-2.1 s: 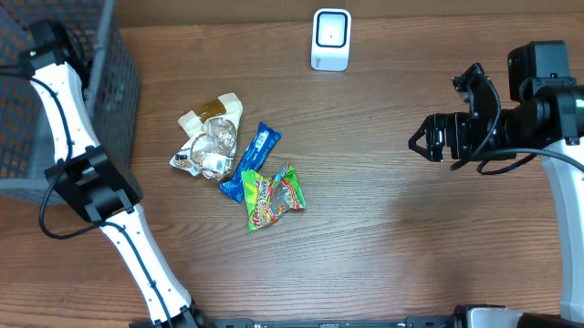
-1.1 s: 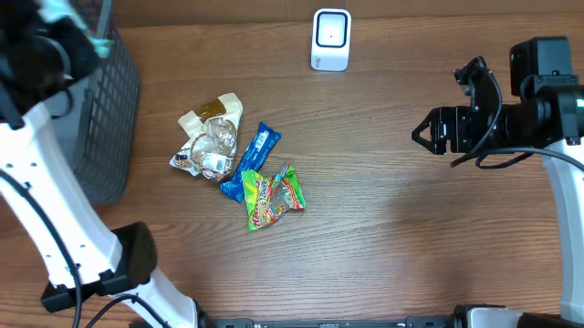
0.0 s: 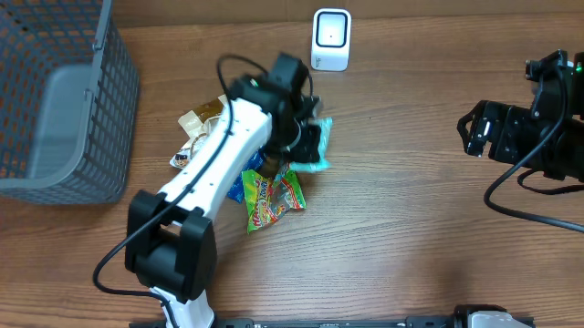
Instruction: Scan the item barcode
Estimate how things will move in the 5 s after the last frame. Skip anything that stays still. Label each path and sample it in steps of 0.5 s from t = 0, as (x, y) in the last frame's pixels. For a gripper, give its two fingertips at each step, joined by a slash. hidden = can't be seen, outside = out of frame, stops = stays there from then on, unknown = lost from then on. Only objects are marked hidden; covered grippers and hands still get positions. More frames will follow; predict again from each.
light teal snack packet: (310, 146) (316, 162) (321, 177) (324, 187) (324, 187) (324, 187) (324, 187) (324, 187) (324, 190) (326, 189) (330, 185)
robot's left gripper: (310, 160)/(311, 161) (311, 188)/(326, 188) (298, 167)/(320, 165) (227, 84)/(259, 74) (218, 86)/(260, 73) stops
robot's right gripper: (460, 126)/(515, 137) (460, 124)/(515, 136) (443, 124)/(494, 138) (397, 137)/(437, 137) (347, 154)/(379, 144) (334, 164)/(363, 155) (327, 168)/(355, 161) (318, 178)/(341, 171) (329, 176)/(329, 176) (334, 169)/(335, 169) (325, 160)/(353, 165)

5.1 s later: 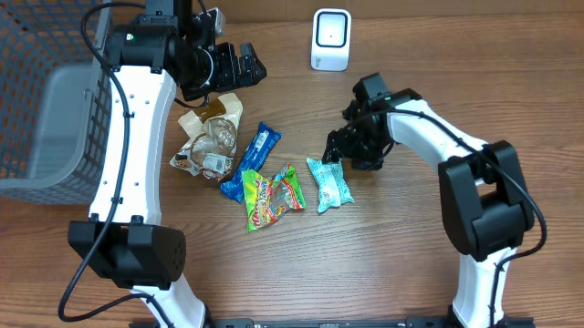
light teal snack packet: (330, 184) (330, 186) (336, 160) (342, 121) (334, 86) (339, 78) (338, 57) (334, 31) (346, 16) (338, 17) (334, 14)
robot's right gripper: (324, 163)/(351, 168) (330, 176)/(331, 176) (337, 162)/(338, 162) (351, 107)/(351, 108) (339, 71)/(339, 72) (347, 68)/(348, 68) (337, 30)/(338, 30) (333, 26)/(333, 25) (346, 16)/(346, 16) (336, 17)/(337, 17) (332, 22)/(333, 22)

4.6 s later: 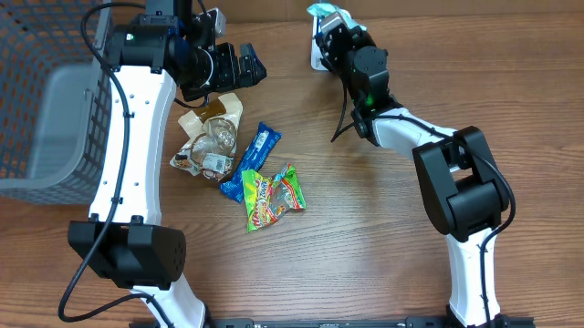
light teal snack packet: (335, 17) (334, 13) (333, 12) (328, 18) (333, 29) (359, 33) (429, 91) (487, 130) (499, 150) stops
robot's right gripper: (334, 20)/(335, 19) (332, 20)/(333, 19) (331, 13)/(332, 12) (326, 24)/(327, 23) (337, 31)/(338, 31) (363, 31)/(364, 31) (432, 94)/(433, 94) (513, 122)/(514, 122) (498, 120)/(514, 137) (431, 104)/(448, 118) (350, 139)/(371, 144)

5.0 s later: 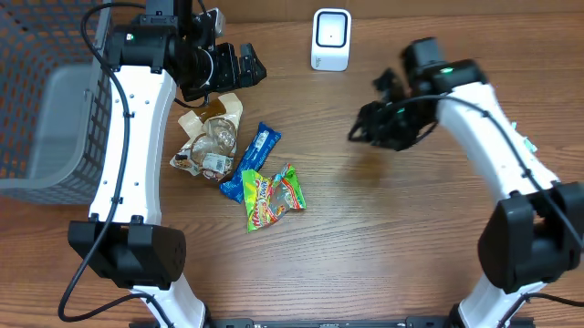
green gummy candy bag: (272, 197) (272, 197) (272, 197) (272, 197) (272, 199) (281, 209) (302, 193) (328, 156) (339, 137) (359, 150) (390, 145)
robot's right gripper: (350, 139)/(371, 144) (292, 167)/(321, 160) (266, 183)/(299, 173) (258, 193)/(291, 185) (258, 196)/(287, 190) (272, 202)/(273, 202) (303, 171)/(303, 171) (335, 148)/(335, 148) (339, 136)/(339, 136) (354, 132)/(354, 132) (409, 155)/(409, 155)

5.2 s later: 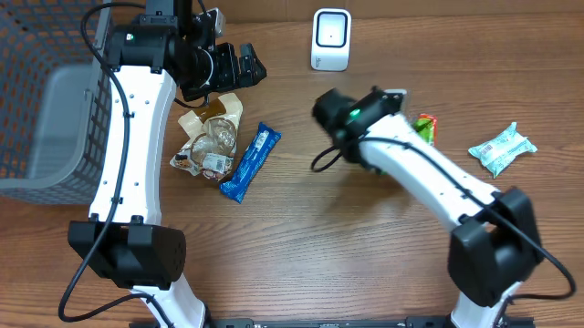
green gummy candy bag: (406, 138) (404, 154) (385, 158) (330, 148) (324, 149) (338, 150) (364, 141) (361, 100) (337, 43) (318, 20) (325, 19)
robot's right gripper: (402, 147)/(402, 147) (406, 165)/(406, 165) (380, 161)/(380, 161) (326, 154)/(326, 154) (323, 151)/(324, 151) (330, 155)/(330, 155) (358, 145)/(358, 145) (371, 100)/(371, 100) (335, 18)/(335, 18) (319, 25)/(319, 25) (332, 18)/(332, 18)

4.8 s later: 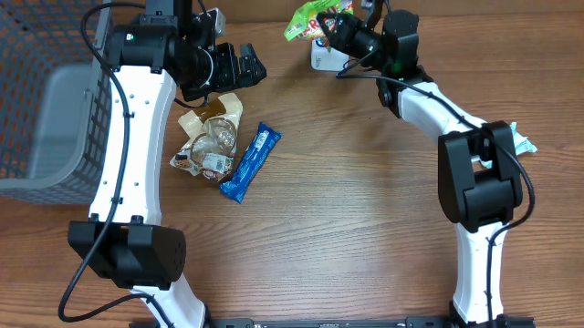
green gummy candy bag: (318, 20) (337, 18) (328, 18) (326, 25) (343, 59) (447, 84) (484, 142) (471, 131) stops
robot's right gripper: (323, 17)/(323, 17) (344, 15)/(344, 15) (331, 16)/(331, 16) (327, 17)/(327, 17) (351, 52)/(351, 52) (459, 82)/(459, 82) (489, 131)/(493, 133) (461, 116)/(483, 134) (355, 119)/(373, 131) (280, 151)/(299, 160) (244, 164)/(265, 170)

